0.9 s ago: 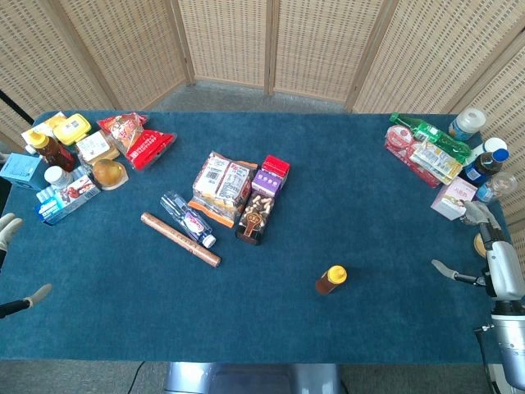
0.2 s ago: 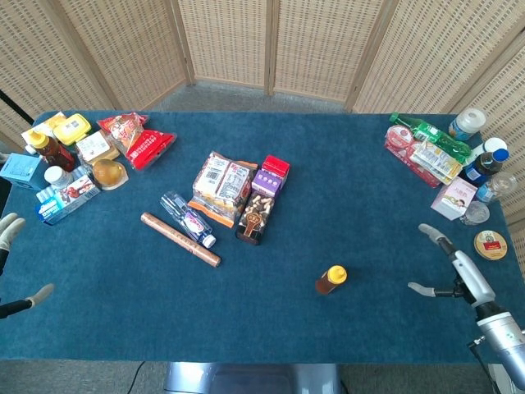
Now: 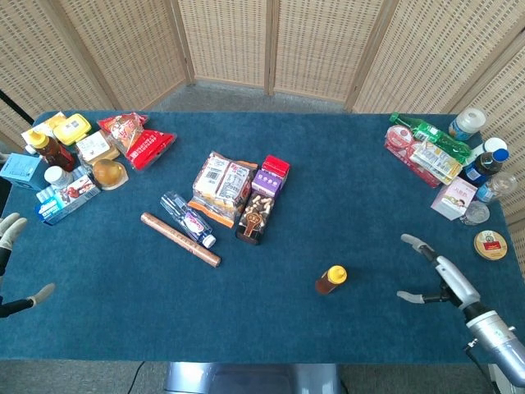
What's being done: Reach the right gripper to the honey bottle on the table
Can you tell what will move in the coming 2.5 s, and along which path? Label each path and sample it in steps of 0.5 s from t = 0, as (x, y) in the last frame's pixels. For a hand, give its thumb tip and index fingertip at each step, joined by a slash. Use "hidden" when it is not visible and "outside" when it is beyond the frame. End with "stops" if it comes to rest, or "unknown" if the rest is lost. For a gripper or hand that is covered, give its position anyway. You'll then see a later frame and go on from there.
right hand: (399, 293)/(403, 236) (369, 295)/(371, 237) (355, 297)/(356, 239) (344, 297)/(344, 239) (336, 290)/(336, 246) (334, 288)/(335, 260)

